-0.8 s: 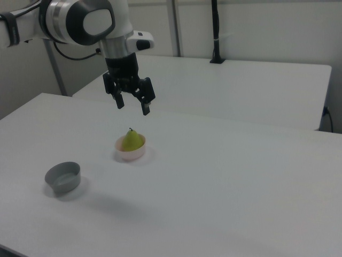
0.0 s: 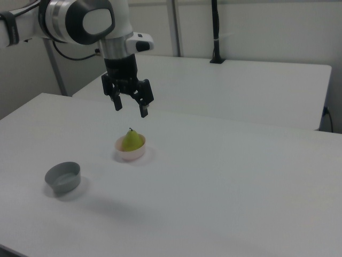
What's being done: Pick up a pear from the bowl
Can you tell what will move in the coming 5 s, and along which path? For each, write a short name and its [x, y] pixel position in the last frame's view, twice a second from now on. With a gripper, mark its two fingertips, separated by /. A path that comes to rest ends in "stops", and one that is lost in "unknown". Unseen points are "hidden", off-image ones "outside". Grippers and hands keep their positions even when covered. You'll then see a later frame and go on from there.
green pear: [132, 142] [132, 142] [132, 142] [132, 142] [132, 142] [132, 140] [131, 130] [131, 120] [138, 116] [156, 122] [170, 130]
gripper: [145, 116]/[121, 110] [147, 113]/[124, 109] [138, 109]/[116, 107] [139, 126]/[120, 125] [141, 140]/[122, 139] [142, 140]/[123, 140] [140, 144]/[125, 144] [139, 137]/[125, 137] [136, 111]/[121, 109] [163, 118]/[147, 115] [176, 138]/[159, 135]

